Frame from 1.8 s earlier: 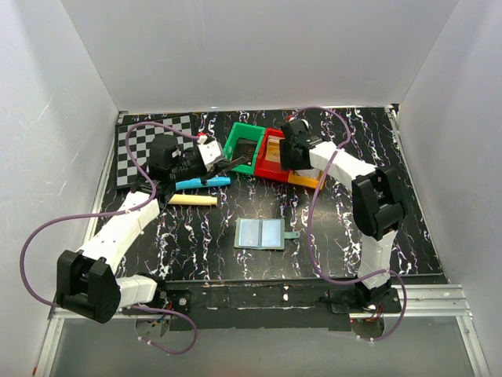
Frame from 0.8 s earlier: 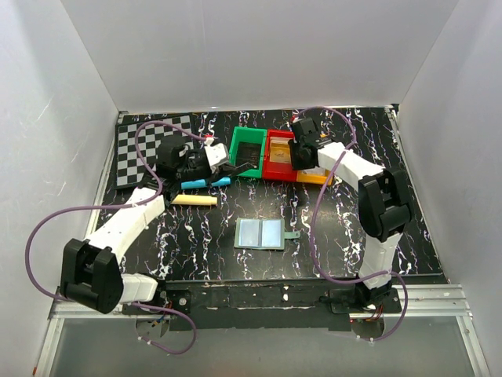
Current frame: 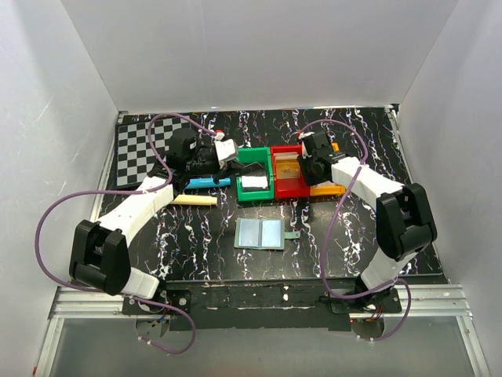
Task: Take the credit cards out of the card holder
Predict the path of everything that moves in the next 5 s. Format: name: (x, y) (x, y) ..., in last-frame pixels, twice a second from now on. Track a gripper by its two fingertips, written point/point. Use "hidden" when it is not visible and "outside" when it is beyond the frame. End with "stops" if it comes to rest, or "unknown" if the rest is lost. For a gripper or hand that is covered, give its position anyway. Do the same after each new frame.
black credit card: (252, 167) (250, 174) (251, 178) (252, 182) (253, 185) stops
robot's left gripper: (246, 168)/(246, 168) (245, 175)/(245, 175) (245, 176)/(245, 176) (251, 180)/(251, 180) (258, 186)/(258, 186) (258, 189)/(258, 189) (258, 199)/(258, 199) (258, 196)/(258, 196) (257, 192)/(257, 192) (255, 189)/(255, 189) (255, 188)/(255, 188)
robot's right gripper: (307, 183)/(314, 180) (308, 188)/(315, 185) (304, 186)/(327, 180) (307, 188)/(328, 185) (305, 211)/(324, 207) (304, 213)/(323, 209) stops

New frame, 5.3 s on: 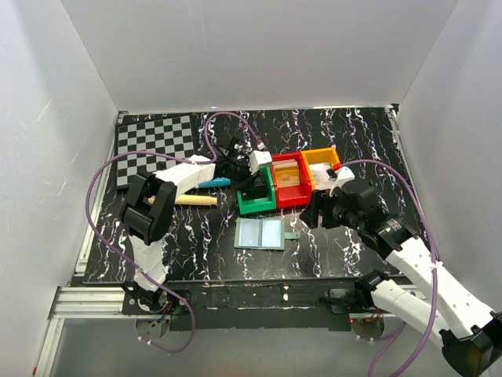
robot's left gripper: (254, 186)/(254, 188) (252, 182)/(253, 185) (247, 157)/(250, 162) (227, 220)/(245, 219) (220, 234)/(229, 226) (221, 232)/(237, 221) (231, 240)/(246, 233) (237, 238)/(254, 232) (244, 233)/(260, 228) (246, 236)/(263, 233) (256, 236)/(273, 236)
robot's right gripper: (301, 215)/(320, 211) (300, 215)/(319, 211) (298, 218)/(316, 214) (294, 239)/(312, 236) (295, 238)/(314, 238) (294, 238)/(306, 239) (293, 235)/(301, 236) (297, 234)/(297, 234) (298, 239)/(298, 239) stops

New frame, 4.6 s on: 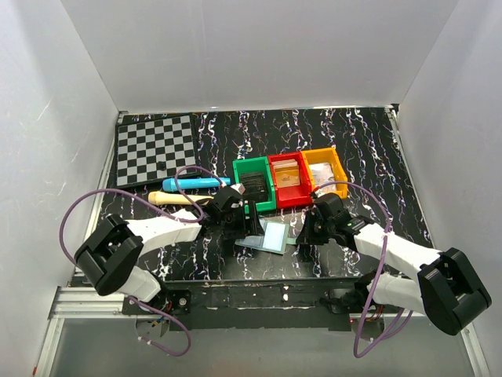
pale green card holder: (264, 236) (264, 236) (264, 236) (264, 236) (264, 236) (265, 236) (270, 236) (277, 236) stops
robot's left gripper: (247, 236)/(264, 234) (258, 237)/(274, 237) (277, 239)/(293, 244) (248, 226)/(267, 227) (244, 235)/(263, 235) (248, 236)/(267, 237) (255, 238)/(272, 240) (264, 239)/(281, 243) (267, 238)/(284, 242) (258, 233)/(276, 237) (253, 225)/(270, 230)
robot's right gripper: (298, 240)/(298, 240) (298, 240)/(298, 240) (298, 240)/(298, 240) (298, 241)/(298, 241) (298, 241)/(298, 241) (298, 241)/(298, 241) (298, 236)/(298, 236) (298, 237)/(298, 237) (298, 237)/(298, 237) (300, 237)/(300, 237) (304, 237)/(314, 237)

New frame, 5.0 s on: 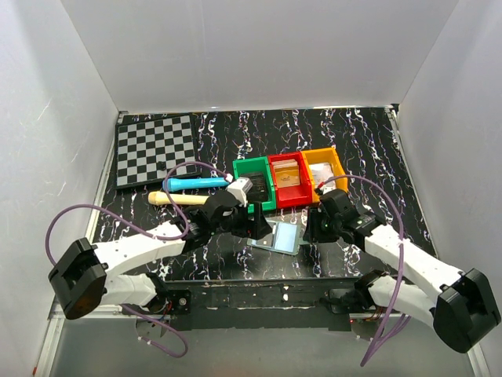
robot's left gripper: (254, 225)/(271, 229) (263, 222)/(278, 227) (258, 234)/(269, 236) (257, 237)/(266, 239) (252, 228)/(262, 230) (258, 234)/(262, 234) stops
robot's right gripper: (304, 237)/(315, 236) (293, 227)/(301, 227) (287, 238)/(294, 239) (290, 239)/(297, 240) (286, 228)/(294, 229) (278, 227)/(287, 230) (273, 227)/(280, 230) (271, 229)/(277, 231) (271, 231)/(276, 233) stops

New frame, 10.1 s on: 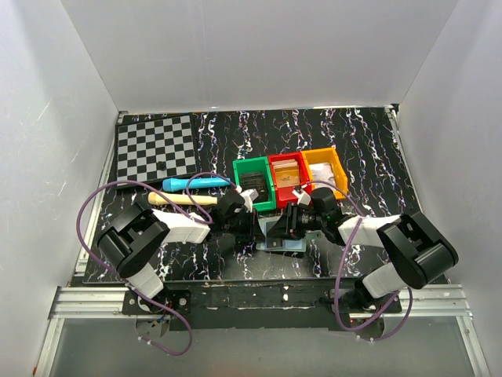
black credit card with chip: (275, 234) (277, 233) (280, 232) (283, 230) (284, 230) (285, 230) (288, 229) (292, 231) (283, 235) (275, 248) (272, 252)
robot's left gripper: (266, 240)/(266, 240) (266, 240)/(266, 240) (266, 240)/(266, 240) (266, 240)/(266, 240) (266, 240)/(266, 240) (266, 240)/(266, 240) (265, 239)/(265, 239) (257, 239)/(262, 240) (240, 209)/(260, 210) (253, 217)/(260, 231) (263, 238)/(263, 245)
robot's right gripper: (268, 233)/(272, 235) (271, 232)/(275, 234) (274, 230)/(278, 232) (278, 229)/(281, 231) (280, 230)/(282, 231) (282, 230)/(284, 231) (285, 230)/(286, 230) (291, 232)/(291, 232) (288, 227)/(288, 227) (273, 253)/(273, 253) (271, 256)/(271, 256)

